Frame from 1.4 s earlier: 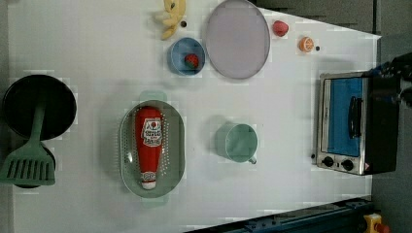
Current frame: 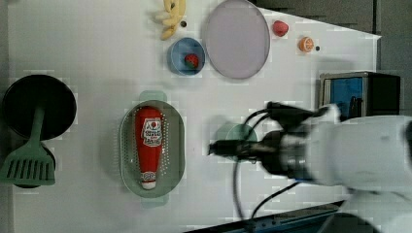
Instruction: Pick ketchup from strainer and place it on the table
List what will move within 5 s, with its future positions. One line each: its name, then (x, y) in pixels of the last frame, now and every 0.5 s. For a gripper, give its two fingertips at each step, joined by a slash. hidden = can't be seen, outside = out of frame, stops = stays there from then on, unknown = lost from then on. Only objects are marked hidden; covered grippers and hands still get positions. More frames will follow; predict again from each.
red ketchup bottle: (149, 144) (149, 144) (149, 144) (149, 144) (147, 144) (149, 142) (193, 126) (251, 104) (285, 102) (305, 110) (278, 118)
black robot gripper: (209, 147)/(209, 152) (166, 148)/(169, 153) (145, 154)/(160, 157) (134, 156)/(155, 158) (134, 153)/(155, 154) (137, 149)/(157, 150) (179, 130)/(200, 136) (234, 106)/(257, 117) (268, 102)/(290, 116) (291, 109)/(308, 125) (273, 118)/(288, 138)

